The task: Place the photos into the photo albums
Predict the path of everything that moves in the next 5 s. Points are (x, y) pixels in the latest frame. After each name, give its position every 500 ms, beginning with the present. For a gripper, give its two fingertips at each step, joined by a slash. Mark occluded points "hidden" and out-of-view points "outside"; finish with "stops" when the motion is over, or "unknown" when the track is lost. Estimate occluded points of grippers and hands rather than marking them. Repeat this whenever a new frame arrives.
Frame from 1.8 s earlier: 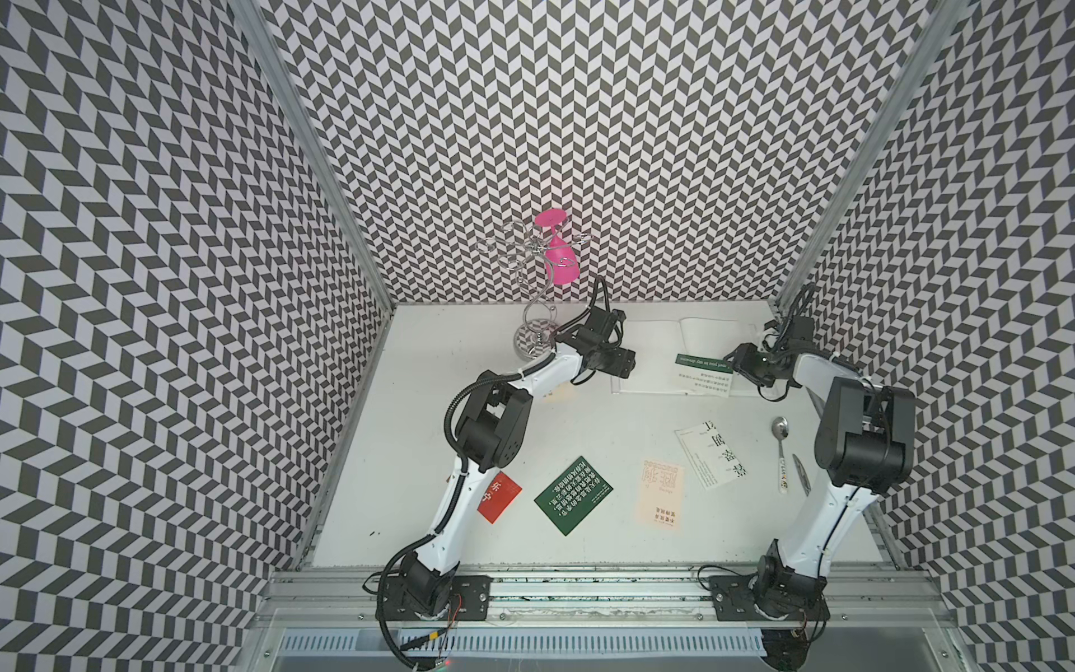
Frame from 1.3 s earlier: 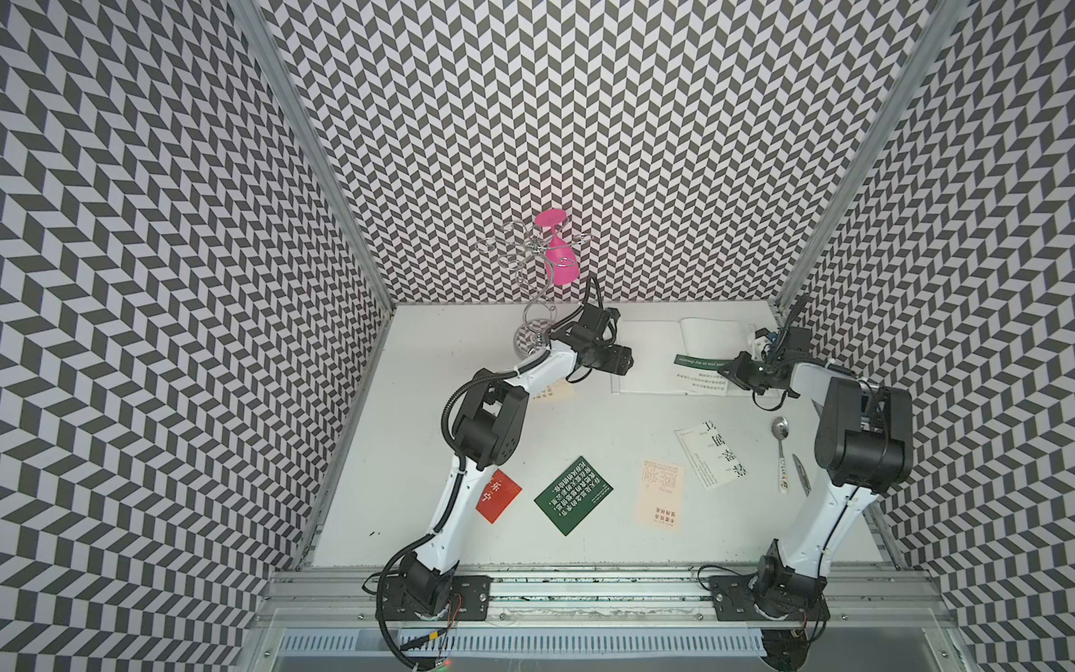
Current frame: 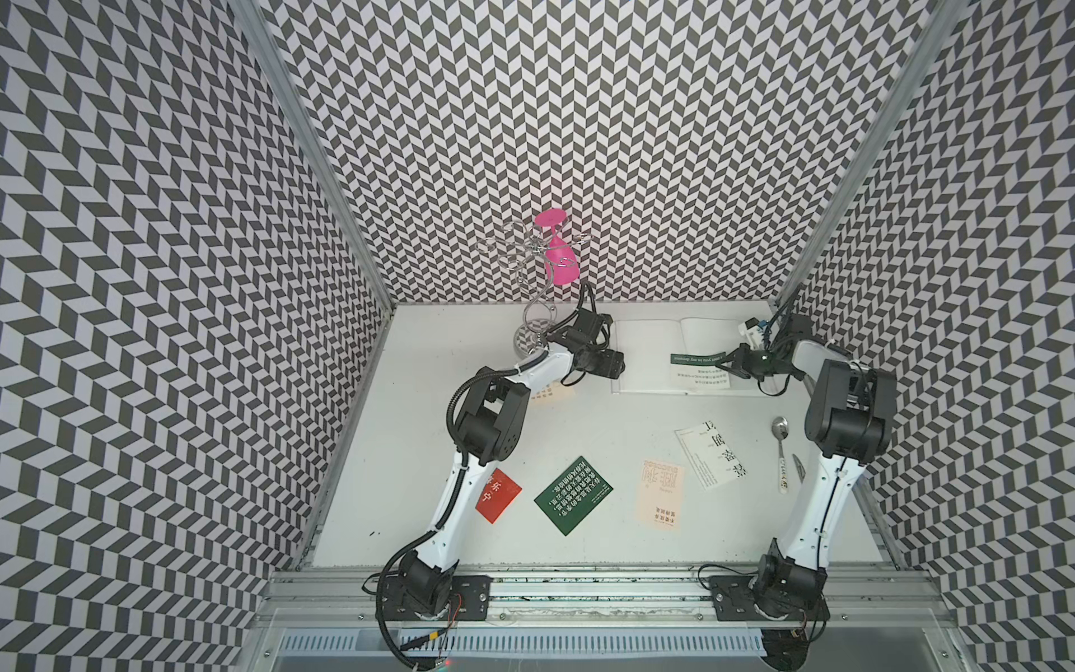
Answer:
white card with green stripe: (699, 371) (682, 373) (669, 375) (665, 374) (657, 375) (649, 380) stops
robot's left gripper: (600, 362)/(625, 368) (601, 363)/(625, 368) (604, 364)/(628, 369) (604, 366)/(628, 370) (603, 368)/(626, 371) (598, 378)/(622, 380) (595, 380)/(619, 382) (594, 380)/(617, 382) (590, 379)/(615, 382) (588, 359)/(614, 363) (578, 436)/(604, 446)
robot's right gripper: (716, 364)/(717, 365) (700, 364)/(700, 364) (679, 366)/(684, 369) (674, 363)/(684, 368) (663, 363)/(671, 368) (659, 367)/(666, 373) (659, 366)/(670, 372) (657, 368)/(671, 372) (660, 368)/(674, 373) (669, 346)/(685, 350) (598, 439)/(608, 437)

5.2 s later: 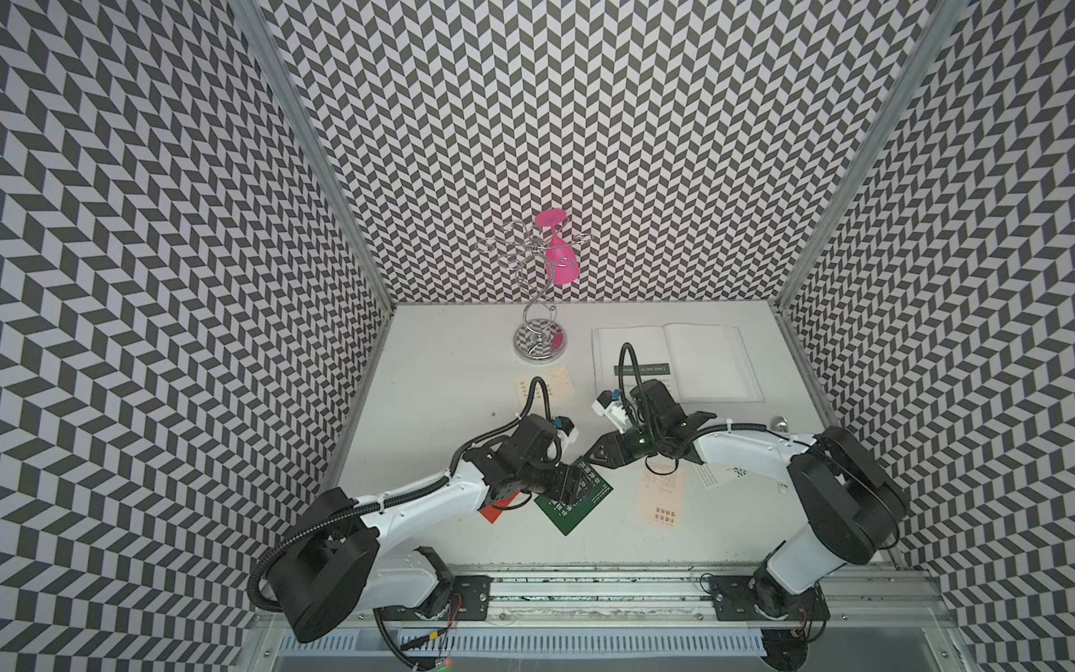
dark green card with white text: (573, 494) (573, 494) (573, 494) (573, 495) (577, 497) (583, 499) (580, 469) (588, 391) (626, 343) (650, 325) (675, 334)
robot's left gripper: (567, 479)/(591, 487) (557, 508)/(580, 513) (561, 510)/(584, 516) (566, 519)/(589, 527) (559, 515)/(584, 520) (559, 511)/(583, 514) (546, 485)/(574, 487) (543, 396)/(565, 397) (585, 343)/(601, 344) (624, 346)/(630, 347) (632, 345)/(634, 345)
robot's right gripper: (586, 458)/(595, 455) (581, 471)/(591, 466) (577, 466)/(586, 460) (576, 467)/(585, 461) (589, 475)/(595, 472) (596, 490)/(599, 489) (595, 460)/(595, 460) (605, 388)/(606, 387) (648, 321)/(649, 321) (661, 320)/(662, 319) (689, 331)/(690, 331)

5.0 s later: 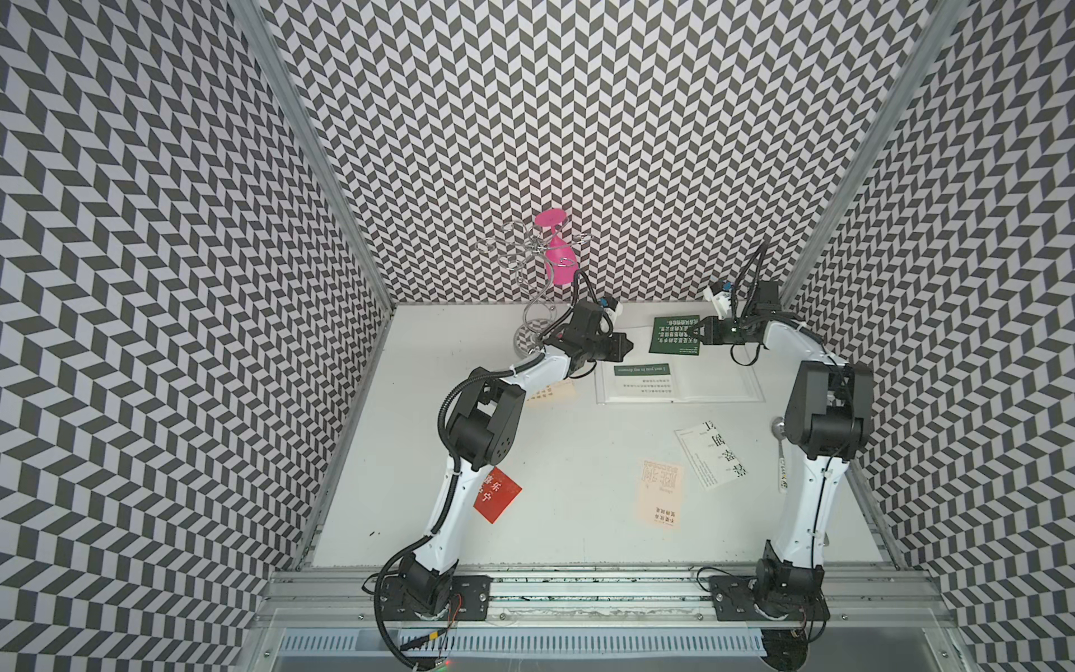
robot's left gripper: (632, 345)/(634, 345) (628, 361)/(630, 361) (623, 362)/(626, 362) (623, 362)/(625, 362) (621, 361)/(623, 361) (617, 362)/(620, 362) (611, 367)/(614, 367) stops
robot's right gripper: (689, 331)/(690, 331) (704, 328)/(705, 329) (707, 328)/(708, 328) (704, 336)/(705, 336) (700, 340)/(701, 340) (690, 344)/(691, 345) (671, 345)/(676, 346) stops

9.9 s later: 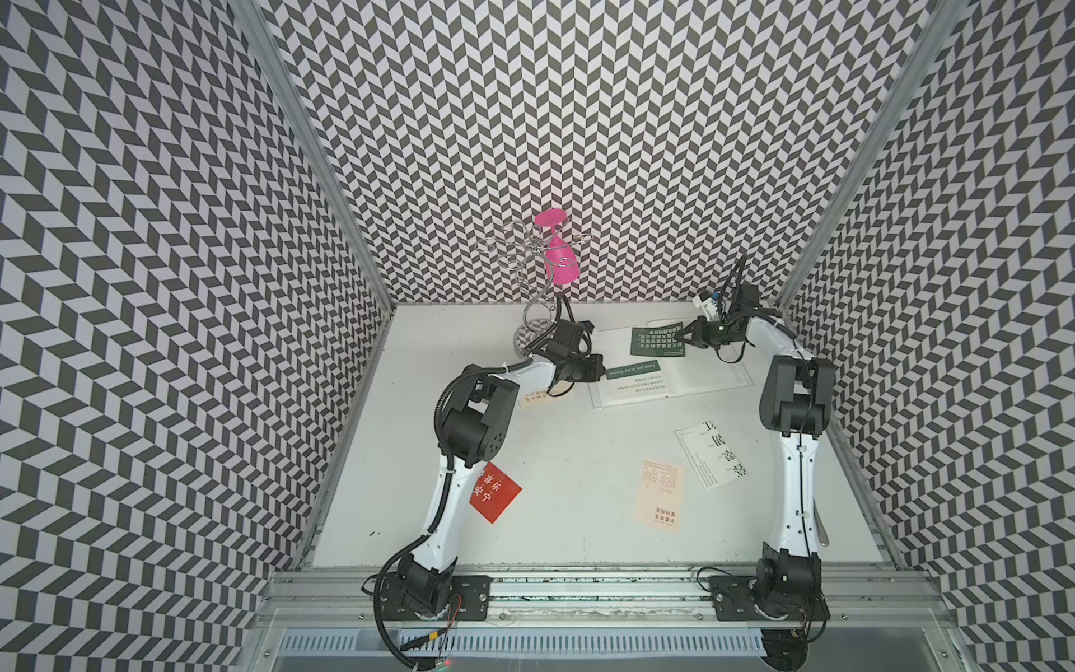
robot's right gripper: (675, 336)/(676, 337) (674, 338)/(675, 338) (675, 348)/(676, 348) (675, 343)/(676, 343) (671, 346)/(672, 346) (656, 343)/(658, 344) (653, 330)/(658, 334) (665, 320)/(675, 325) (669, 341)/(678, 345) (671, 357)/(674, 360) (673, 343)/(673, 343)

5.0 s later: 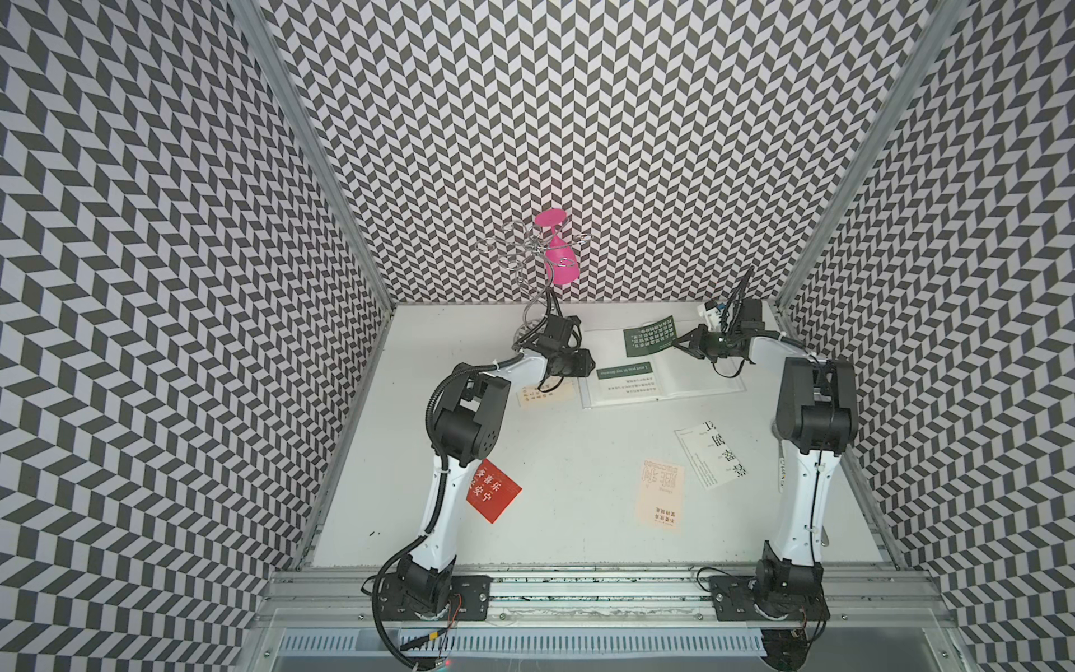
dark green card with white text: (650, 336) (647, 339) (645, 338) (633, 339) (621, 343) stops
robot's right gripper: (673, 343)/(673, 343) (670, 350)/(671, 351) (671, 345)/(672, 345) (659, 348)/(659, 348) (647, 351)/(647, 352) (645, 346)/(650, 349) (648, 330)/(656, 333) (636, 336)/(646, 339) (633, 338)/(641, 341) (643, 327)/(654, 332) (695, 335)/(718, 342)

